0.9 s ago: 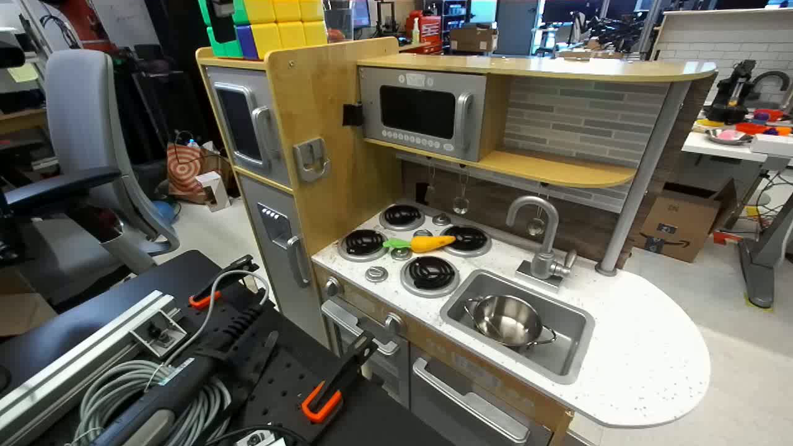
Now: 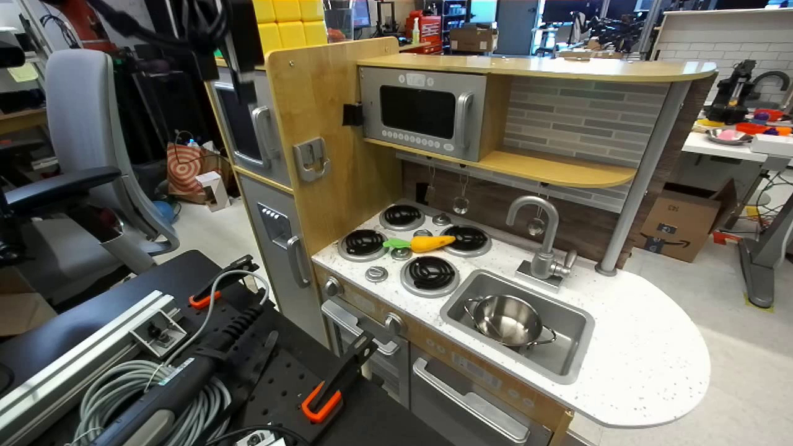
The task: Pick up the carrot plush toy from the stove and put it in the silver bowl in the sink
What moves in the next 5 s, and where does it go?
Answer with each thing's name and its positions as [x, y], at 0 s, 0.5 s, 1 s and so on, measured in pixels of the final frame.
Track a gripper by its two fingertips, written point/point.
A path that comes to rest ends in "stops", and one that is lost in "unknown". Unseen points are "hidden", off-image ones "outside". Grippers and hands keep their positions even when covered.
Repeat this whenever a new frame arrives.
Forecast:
gripper: [247, 102]/[213, 81] [325, 211]/[305, 190] [369, 231]/[353, 208] [374, 236]/[360, 213] [398, 258]/[394, 234] [426, 258]/[424, 234] [426, 259]/[425, 235] [423, 234]/[421, 210] [420, 239]/[417, 217] [423, 250]/[421, 230] [426, 254]/[423, 237]

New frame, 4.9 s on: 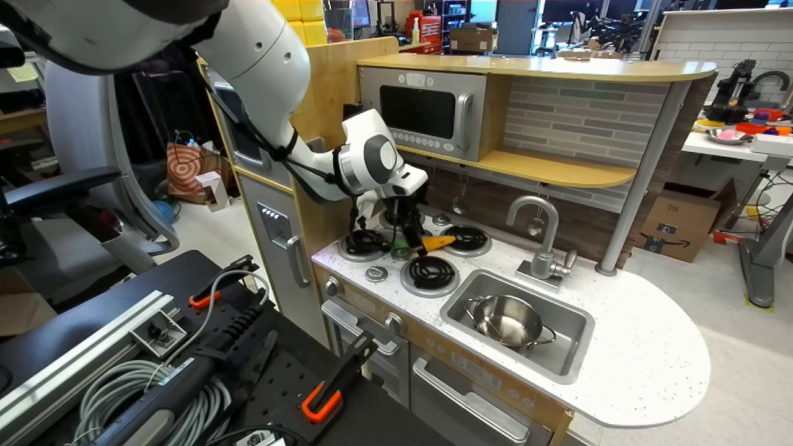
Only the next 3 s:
orange carrot plush toy: [420, 243] [423, 249] [448, 257] [475, 268] [488, 290] [501, 311] [511, 327]
gripper: [425, 253]/[422, 234] [428, 255]/[427, 246] [441, 254]/[441, 251] [486, 273]/[486, 270] [518, 313]/[519, 309] [512, 317]/[516, 298] [508, 281]/[513, 252]

